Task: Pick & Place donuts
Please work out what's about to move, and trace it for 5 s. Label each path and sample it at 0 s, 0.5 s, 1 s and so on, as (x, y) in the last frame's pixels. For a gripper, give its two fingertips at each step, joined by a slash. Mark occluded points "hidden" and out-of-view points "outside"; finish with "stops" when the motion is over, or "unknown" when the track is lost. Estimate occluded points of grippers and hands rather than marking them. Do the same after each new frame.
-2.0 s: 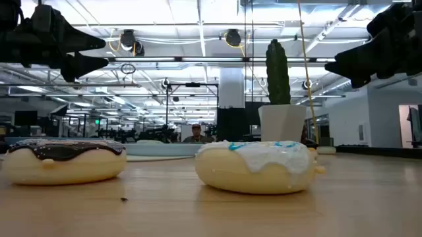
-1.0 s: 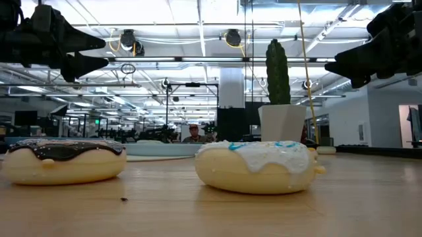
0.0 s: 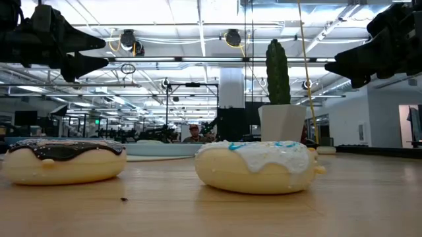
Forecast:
white frosted donut: (326, 150) (326, 150) (326, 150) (326, 150) (326, 150) (325, 150) (324, 150) (325, 149) (325, 145) (304, 122) (254, 68)
robot's right gripper: (333, 63)/(327, 70) (333, 63)/(326, 70) (323, 62)/(323, 66) (323, 98)/(329, 97) (322, 135)/(333, 131) (323, 152)/(334, 147) (324, 149)/(334, 145) (325, 149)/(332, 147) (336, 152)/(339, 150) (316, 126)/(317, 126) (256, 72)/(256, 72)

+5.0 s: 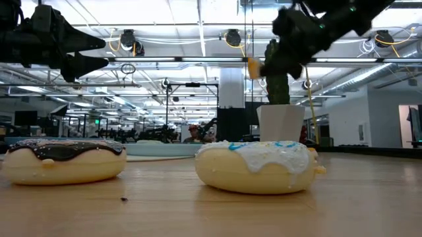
white frosted donut: (254, 68) (192, 45) (167, 28) (171, 14) (179, 80) hidden hidden hidden hidden hidden hidden
robot's right gripper: (256, 72)/(256, 72) (197, 52)/(197, 52) (174, 35)/(174, 35) (178, 22)/(178, 22) (186, 93)/(186, 93) (191, 115)/(191, 115) (184, 109)/(187, 109) (211, 123)/(217, 121) (227, 130)/(234, 130) (229, 139)/(236, 139) (234, 146)/(240, 145)

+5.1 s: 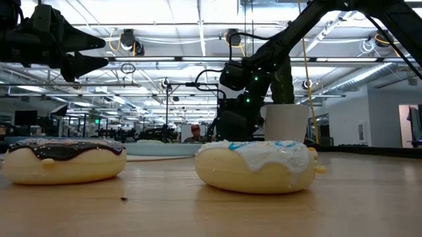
white frosted donut: hidden hidden hidden hidden hidden hidden (222, 144) hidden hidden (210, 136) (210, 129)
robot's right gripper: (234, 147)/(240, 145) (235, 146)/(237, 146) (227, 144)/(228, 143) (236, 146)/(242, 142) (235, 147)/(241, 144) (233, 151)/(237, 149) (225, 144)/(225, 144) (213, 135)/(218, 134) (208, 146)/(217, 146) (210, 150)/(217, 149) (211, 137)/(212, 137)

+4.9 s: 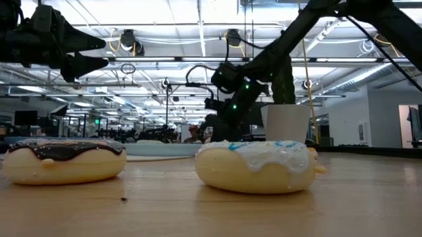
white frosted donut: (210, 136) (208, 98) (200, 56) (199, 50) (199, 53) (198, 52) (199, 52) (199, 53) (199, 53) (195, 49) (160, 78)
robot's left gripper: (110, 62)/(108, 45) (110, 62)/(108, 45) (111, 52)/(106, 30) (111, 62)/(112, 40) (130, 59)/(129, 47) (183, 48)/(184, 58) (191, 43)/(189, 54) (195, 50)/(196, 59) (197, 52)/(197, 54) (187, 49)/(187, 49) (157, 76)/(157, 76)
robot's right gripper: (212, 145)/(214, 145) (208, 101)/(208, 101) (191, 58)/(191, 58) (193, 52)/(193, 52) (194, 57)/(194, 57) (191, 54)/(191, 53) (192, 58)/(192, 57) (192, 56)/(192, 55) (191, 55)/(191, 55) (191, 53)/(191, 52) (192, 56)/(193, 54)

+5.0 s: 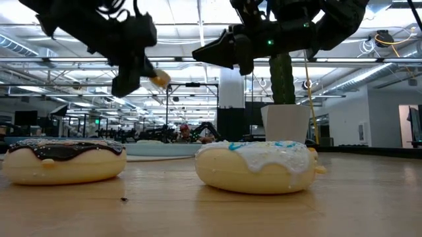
white frosted donut: (160, 78) (151, 126) (150, 132) (150, 138) (149, 144) stops
robot's left gripper: (157, 76)/(157, 76) (152, 124)/(152, 124) (149, 140)/(149, 142) (150, 125)/(151, 129) (145, 118)/(147, 130) (138, 63)/(142, 63) (118, 43)/(120, 35) (107, 66)/(108, 57) (100, 78)/(102, 69) (100, 81)/(101, 72) (100, 81)/(100, 73)
robot's right gripper: (192, 56)/(193, 54) (192, 58)/(194, 56) (195, 62)/(196, 59) (194, 64)/(197, 60) (194, 65)/(198, 60) (231, 62)/(234, 61) (278, 89)/(280, 89) (281, 91)/(282, 91) (295, 112)/(295, 113) (305, 148)/(302, 145) (303, 152)/(301, 149)

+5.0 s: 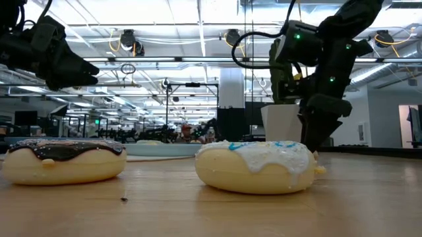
small yellow donut: (305, 155) (303, 155) (303, 155) (303, 155) (303, 155) (292, 151) (278, 145) (257, 129) (241, 111) (227, 92) (221, 80)
robot's right gripper: (303, 152)/(301, 149) (299, 155)/(298, 151) (304, 147)/(303, 144) (300, 157)/(301, 152) (298, 156)/(299, 153) (289, 153)/(290, 151) (274, 146)/(277, 145) (253, 131)/(256, 132) (233, 111)/(236, 112) (220, 91)/(224, 93) (214, 74)/(217, 77)

